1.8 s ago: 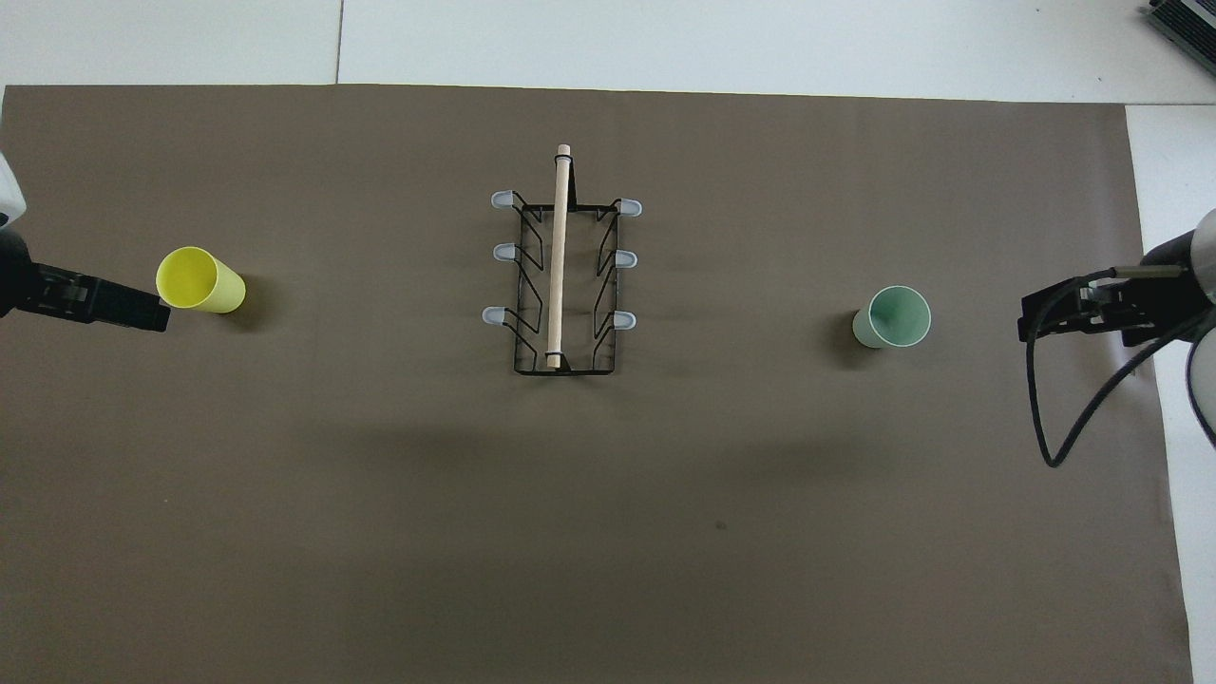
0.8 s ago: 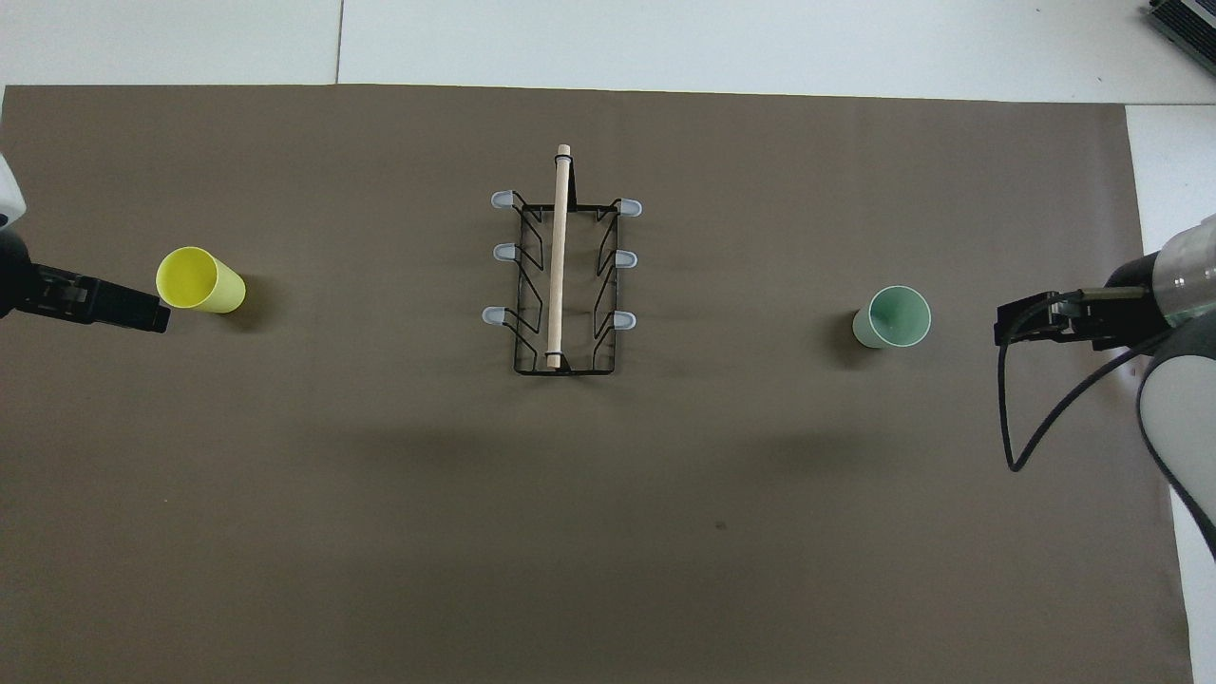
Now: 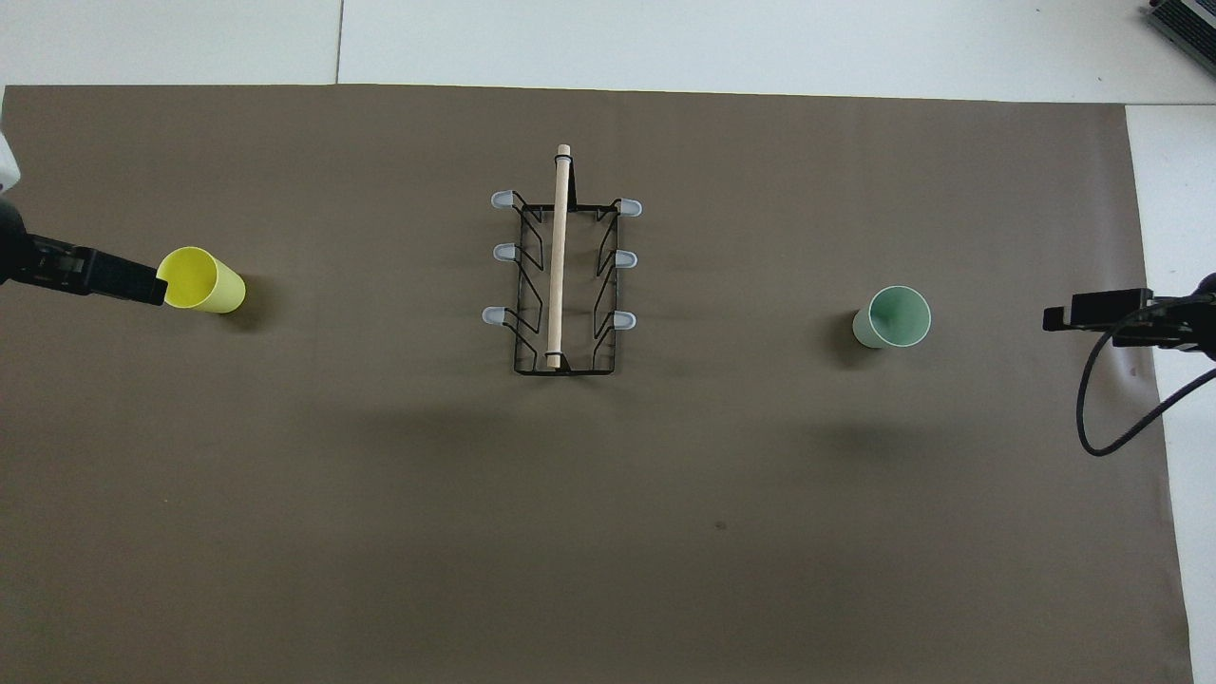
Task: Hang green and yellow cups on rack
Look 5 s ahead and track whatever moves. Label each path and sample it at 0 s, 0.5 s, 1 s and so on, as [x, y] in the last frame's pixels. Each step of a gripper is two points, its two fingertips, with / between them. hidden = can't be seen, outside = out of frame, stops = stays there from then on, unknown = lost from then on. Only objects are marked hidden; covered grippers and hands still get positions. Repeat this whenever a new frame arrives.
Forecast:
robot's left gripper: [155, 285]/[57, 269] [149, 215]/[57, 205] [145, 182]/[66, 197] [138, 162]/[76, 204] [119, 164]/[90, 231] [111, 178]/[110, 249] [107, 221]/[121, 287] [122, 259]/[147, 318] [148, 268]/[181, 321] [176, 268]/[212, 318] [191, 267]/[226, 321]
robot's right gripper: [1118, 335]/[1053, 318] [1111, 339]/[1060, 297] [1099, 333]/[1048, 292] [1172, 296]/[1088, 277] [1060, 249]/[976, 252] [926, 241]/[857, 271] [879, 257]/[828, 304] [879, 281]/[843, 335] [895, 291]/[867, 349] [904, 306]/[889, 347] [876, 301]/[856, 341]

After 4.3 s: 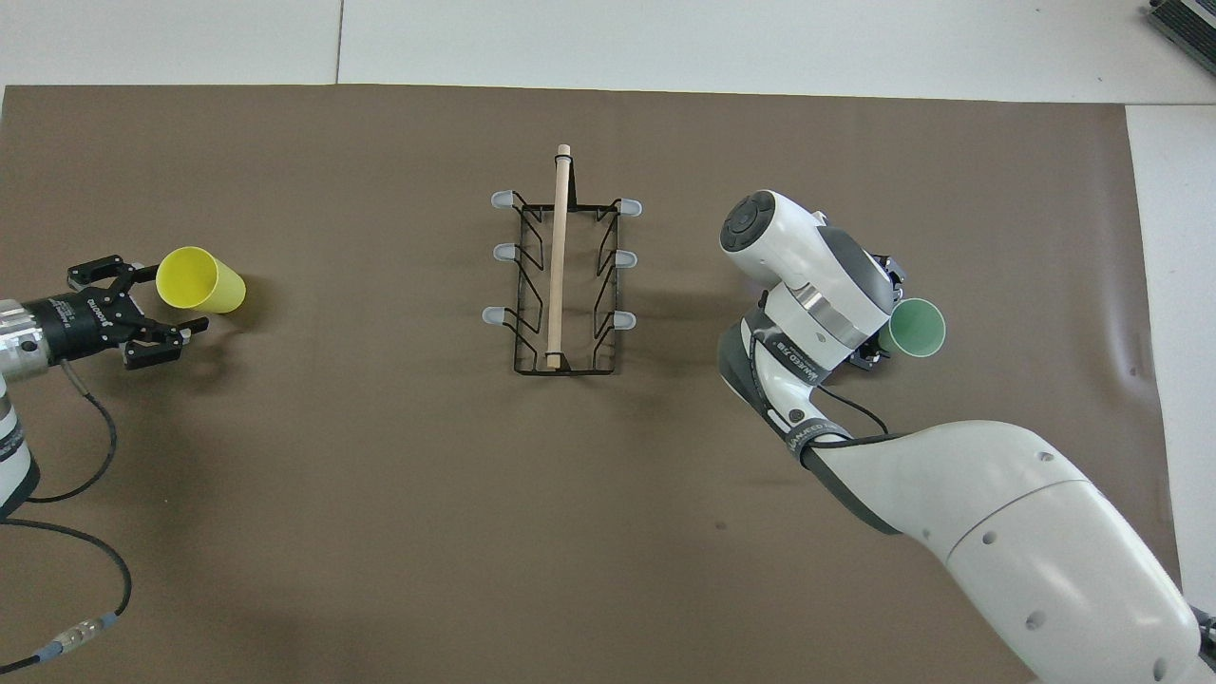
yellow cup: [200, 281] [204, 281] [209, 281] [217, 278] [194, 245] [174, 222] [231, 231] [295, 241] [362, 241] [395, 220] [421, 237]
green cup: [908, 329] hidden hidden hidden [896, 239] [880, 225] [809, 203] [744, 193] [696, 232] [670, 266] [673, 283]
robot's left gripper: [164, 270]/[201, 319] [182, 265]/[218, 319] [205, 263]/[242, 316] [228, 263]/[254, 301] [197, 218]/[225, 264] [170, 183]/[182, 240] [241, 187]/[224, 242] [304, 199]/[267, 245] [383, 203]/[338, 241] [407, 183]/[360, 221] [436, 199]/[391, 237]
robot's right gripper: [902, 307]/[886, 350] [892, 299]/[874, 340] [869, 277]/[845, 317] [916, 249]/[879, 287] [905, 219]/[864, 255] [877, 203]/[833, 236] [810, 173]/[763, 200] [747, 159]/[695, 180] [700, 207]/[645, 226] [695, 231]/[642, 252] [659, 272]/[611, 302]

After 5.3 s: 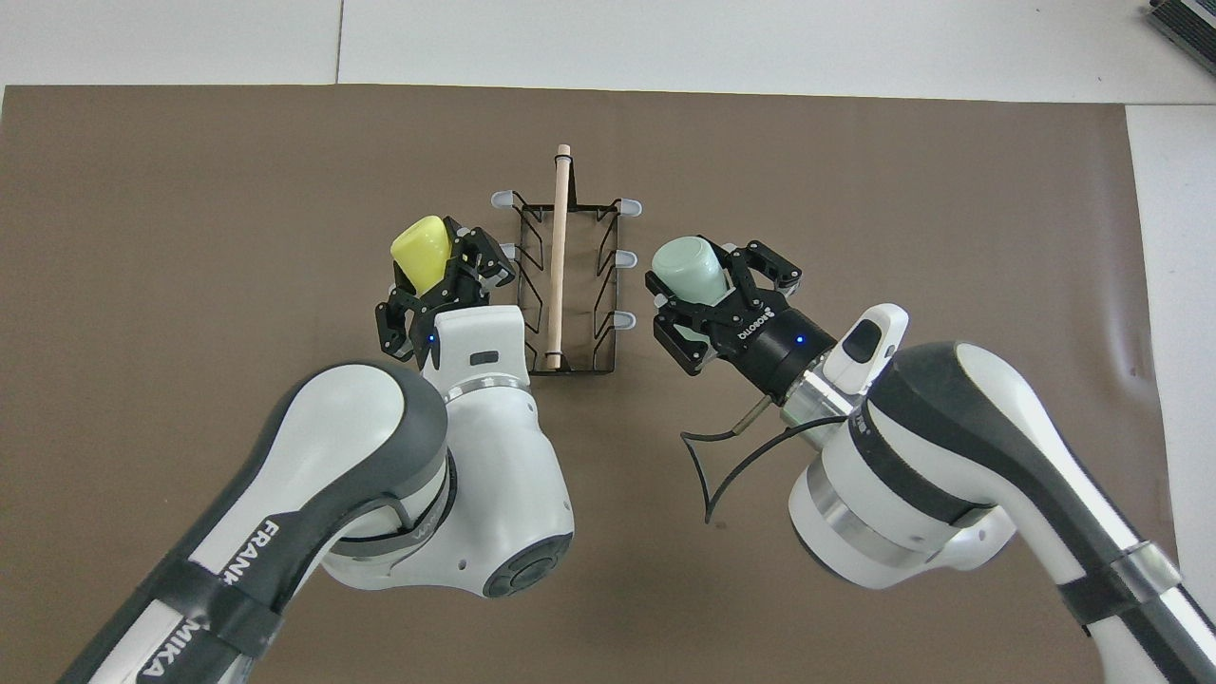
yellow cup: [431, 258] [438, 278] [474, 294] [501, 321] stops
green cup: [692, 281] [669, 281] [657, 278] [652, 279] [642, 293] [625, 305] [613, 307] [616, 295] [612, 298] [613, 313] [614, 325]
robot's left gripper: [446, 221]/[401, 258] [448, 239]/[404, 275] [486, 256]/[440, 288] [523, 277]/[460, 318] [497, 259]/[428, 303] [427, 211]/[348, 242] [363, 195]/[274, 207] [313, 215]/[221, 213] [201, 257]/[105, 244] [167, 299]/[69, 277] [170, 322]/[75, 298]
robot's right gripper: [691, 244]/[647, 278] [672, 241]/[628, 276] [661, 238]/[619, 274] [653, 238]/[614, 275] [641, 254]/[603, 290] [619, 271]/[583, 309] [610, 267]/[575, 307] [625, 237]/[586, 277] [612, 259]/[576, 297] [619, 272]/[576, 318] [678, 250]/[618, 302]

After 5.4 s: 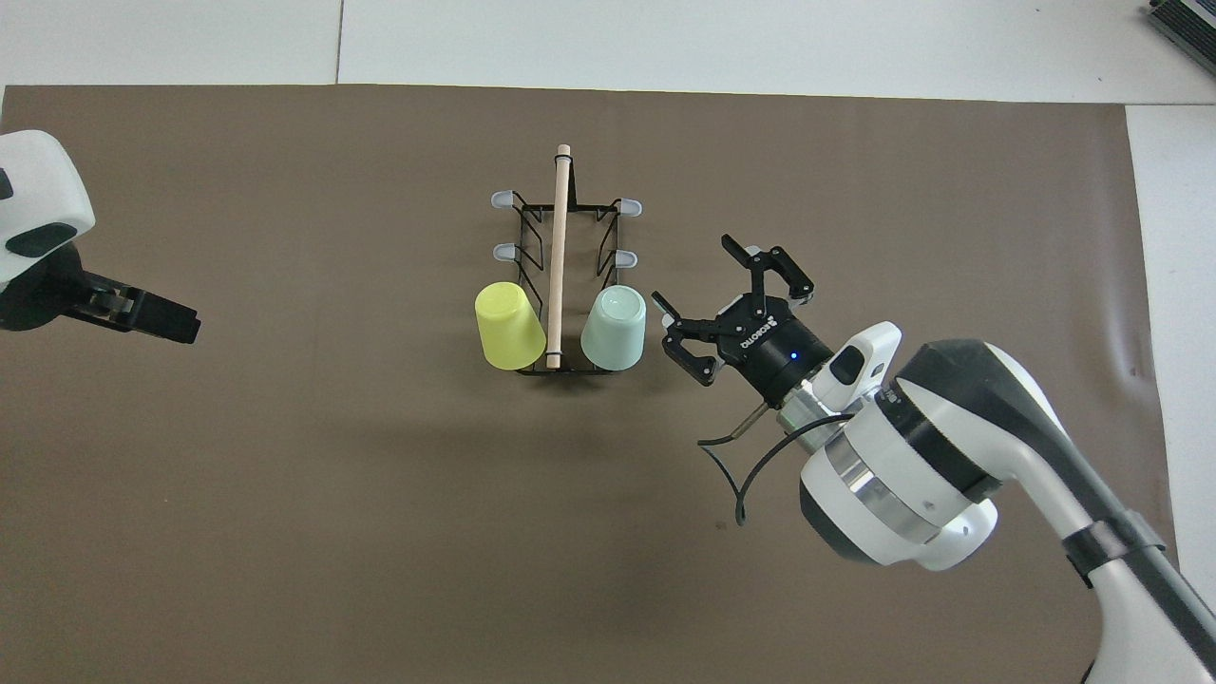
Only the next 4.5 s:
robot's left gripper: [192, 330]/[96, 307] [194, 342]/[98, 317] [204, 353]/[106, 333] [195, 346]/[95, 326] [184, 343]/[84, 325] [178, 343]/[78, 325] [179, 343]/[78, 325] [179, 343]/[78, 325] [179, 342]/[78, 325] [166, 340]/[65, 324]
robot's right gripper: [770, 222]/[705, 275] [870, 174]/[806, 237] [907, 160]/[854, 230] [913, 170]/[864, 239] [943, 197]/[896, 261] [980, 232]/[919, 283] [1036, 278]/[948, 299] [1102, 314]/[1000, 323] [1105, 328]/[1005, 334] [1169, 348]/[1066, 345]

